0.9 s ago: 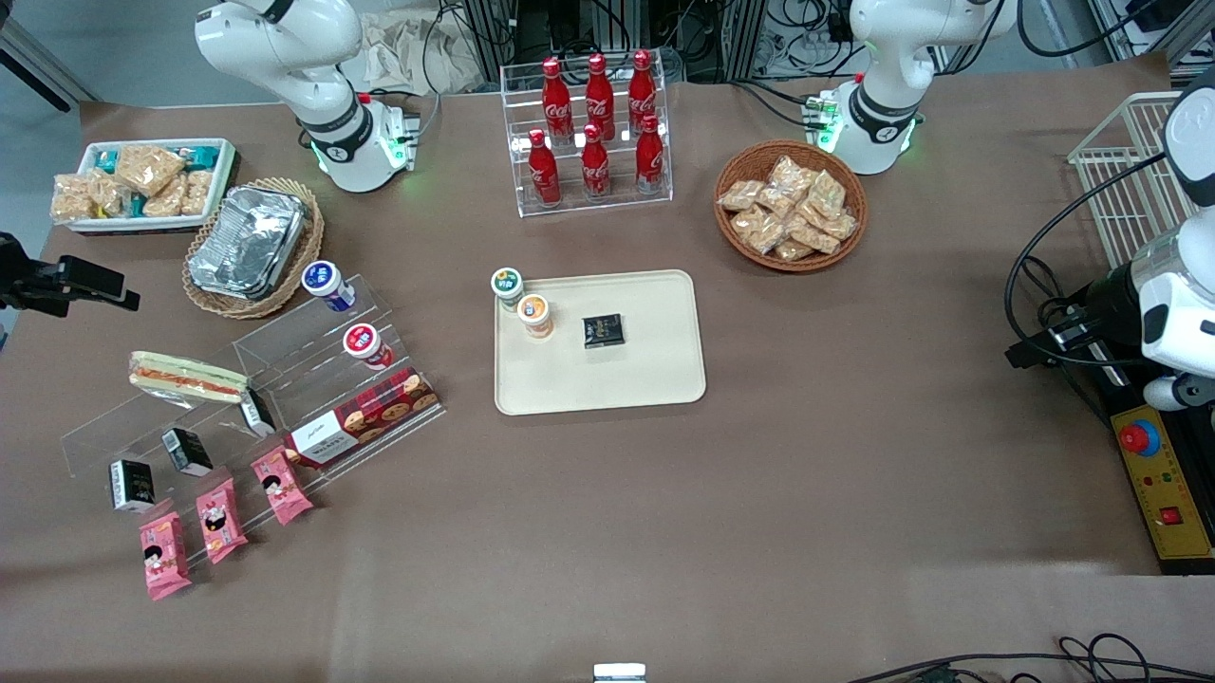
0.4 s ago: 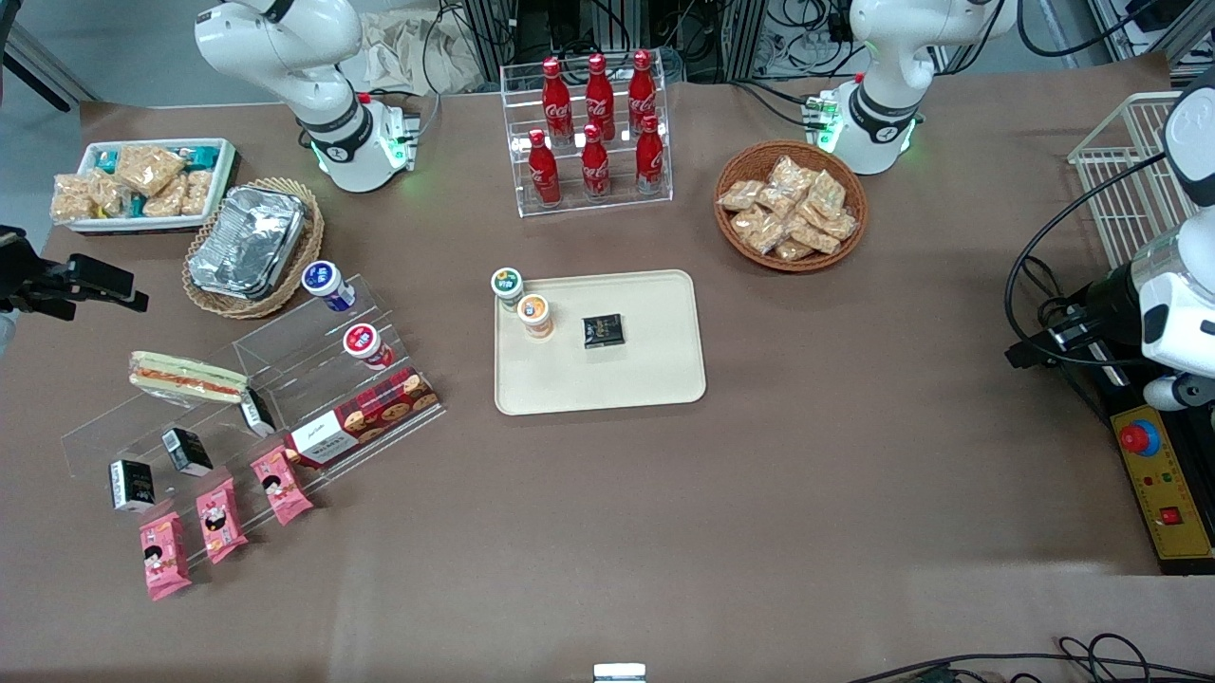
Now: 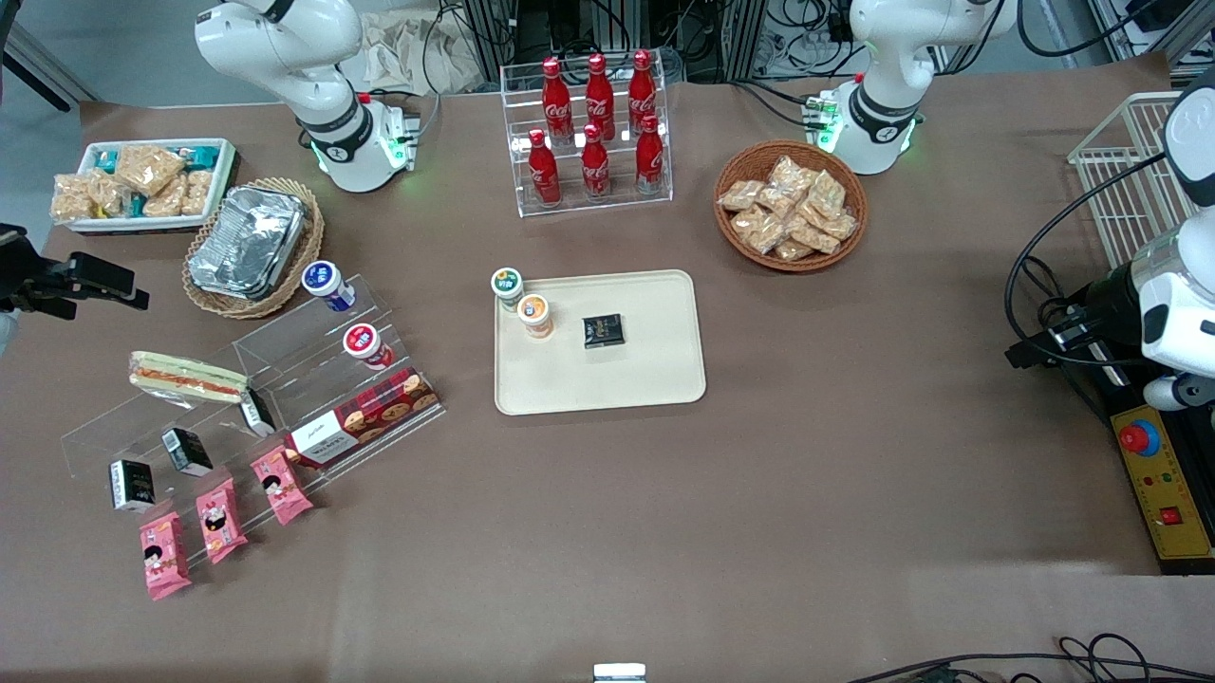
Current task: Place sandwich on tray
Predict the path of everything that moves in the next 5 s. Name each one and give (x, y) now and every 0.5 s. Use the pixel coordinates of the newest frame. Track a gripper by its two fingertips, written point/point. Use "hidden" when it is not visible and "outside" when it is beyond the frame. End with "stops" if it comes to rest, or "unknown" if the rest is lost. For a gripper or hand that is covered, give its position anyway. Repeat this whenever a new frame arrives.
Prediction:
wrapped sandwich: (188, 378) (188, 378) (188, 378) (188, 378) (187, 380) (178, 381) (199, 362) (336, 323) hidden (592, 338) (594, 351)
gripper: (79, 312)/(145, 302) (70, 329)/(130, 284) (95, 365)/(132, 308) (137, 408)/(160, 352) (152, 409)/(170, 363) (154, 399)/(161, 381) (159, 376)/(159, 376) (324, 347)/(324, 347) (508, 335)/(508, 335) (585, 351)/(585, 351) (594, 362)/(594, 362)

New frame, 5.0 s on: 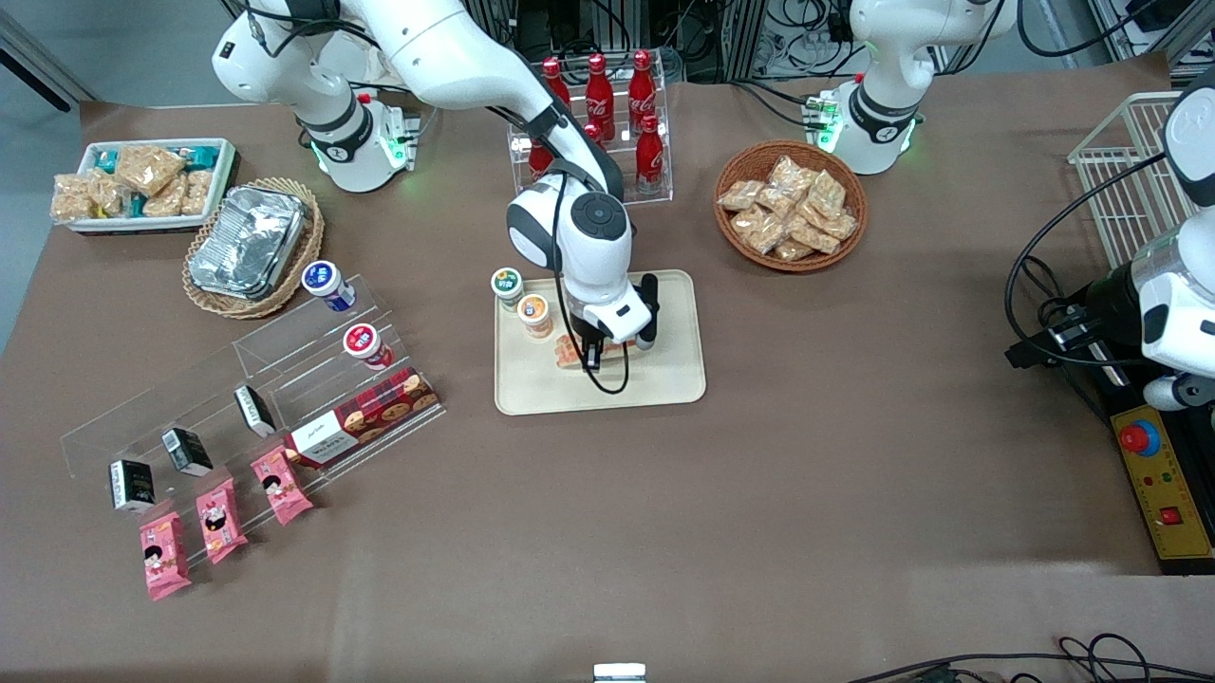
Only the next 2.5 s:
wrapped sandwich: (594, 351) (586, 366) (577, 381) (569, 386) (560, 390) (558, 391)
gripper: (593, 362)/(593, 362) (586, 377)/(586, 377) (572, 393)/(573, 388) (528, 418)/(544, 383) (332, 440)/(388, 397) (143, 398)/(215, 370)

